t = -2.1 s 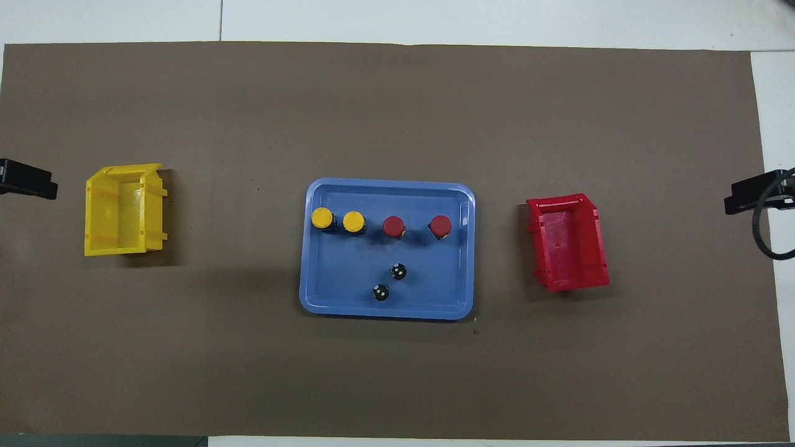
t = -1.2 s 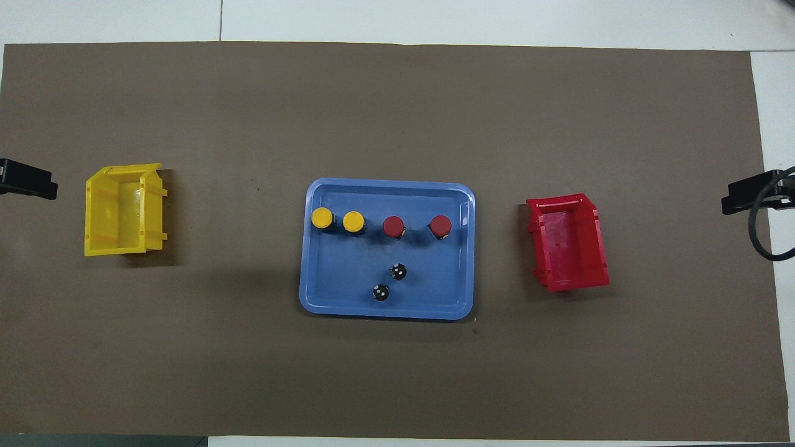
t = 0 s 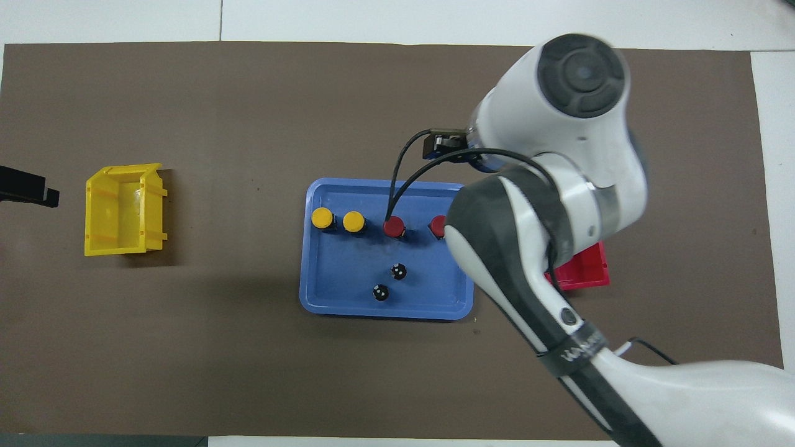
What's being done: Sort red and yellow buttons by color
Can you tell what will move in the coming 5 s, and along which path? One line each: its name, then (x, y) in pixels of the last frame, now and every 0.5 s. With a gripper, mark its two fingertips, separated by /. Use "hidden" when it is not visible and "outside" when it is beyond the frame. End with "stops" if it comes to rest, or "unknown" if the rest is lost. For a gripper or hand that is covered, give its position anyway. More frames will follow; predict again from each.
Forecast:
red button: (440, 226) (440, 226) hidden hidden hidden hidden hidden hidden hidden hidden (563, 263)
yellow button: (323, 219) (323, 219) (323, 219) (323, 219) (323, 219) (323, 219) (323, 219) (323, 219) hidden hidden (266, 200)
robot's left gripper: (50, 199)/outside (42, 200)/outside (49, 212)/outside (45, 209)/outside (39, 204)/outside (195, 188)/(137, 194) (313, 215)/(273, 220) (329, 215)/(293, 220) (337, 218)/(301, 222) (330, 217)/(311, 220) (307, 202)/(285, 206)
robot's right gripper: (477, 172)/(425, 167) (465, 204)/(420, 201) (463, 224)/(425, 222) (457, 227)/(430, 226) (468, 214)/(447, 214) (619, 211)/(595, 212) (608, 235)/(586, 237) (596, 250)/(576, 252) (569, 257)/(549, 260) (578, 257)/(557, 260) (594, 241)/(551, 247)

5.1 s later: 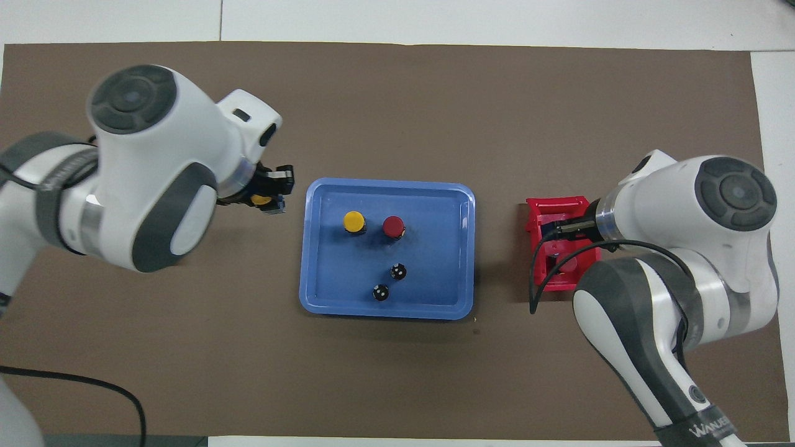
red button: (394, 227) (394, 227) (394, 227) hidden hidden hidden hidden hidden hidden (562, 225) (562, 225)
yellow button: (266, 200) (103, 194) (110, 217) (119, 226) (121, 228) (121, 228) (121, 228) hidden (121, 228) stops
robot's left gripper: (274, 195)/(251, 199) (104, 188)/(80, 190) (112, 215)/(90, 216) (116, 223)/(95, 224) (126, 231)/(106, 232) (130, 228)/(95, 230) (147, 199)/(96, 205) (313, 204)/(263, 216) (363, 214)/(317, 220) (371, 218)/(328, 223) (366, 215)/(347, 219)
robot's right gripper: (595, 225)/(550, 231) (444, 194)/(400, 192) (408, 207)/(373, 206) (407, 223)/(378, 223) (448, 190)/(427, 189) (574, 182)/(552, 183) (578, 207)/(558, 208) (570, 218)/(551, 220) (578, 220)/(545, 223) (619, 209)/(574, 214) (753, 209)/(685, 208)

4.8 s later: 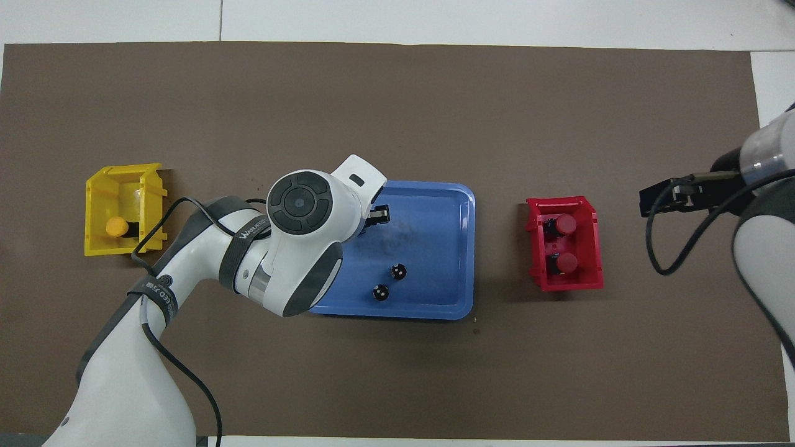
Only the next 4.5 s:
yellow button: hidden (318, 197) (184, 172) (75, 167) (102, 182) (118, 190) stops
robot's left gripper: (371, 218)/(339, 222) (345, 199)/(325, 204) (166, 148)/(142, 152) (74, 158)/(52, 160) (106, 175)/(85, 176) (122, 186)/(102, 186) (131, 194)/(110, 194) (133, 190)/(107, 190) (110, 168)/(62, 166) (50, 179)/outside
robot's right gripper: (711, 207)/(647, 209) (783, 215)/(712, 210) outside/(728, 207) stops

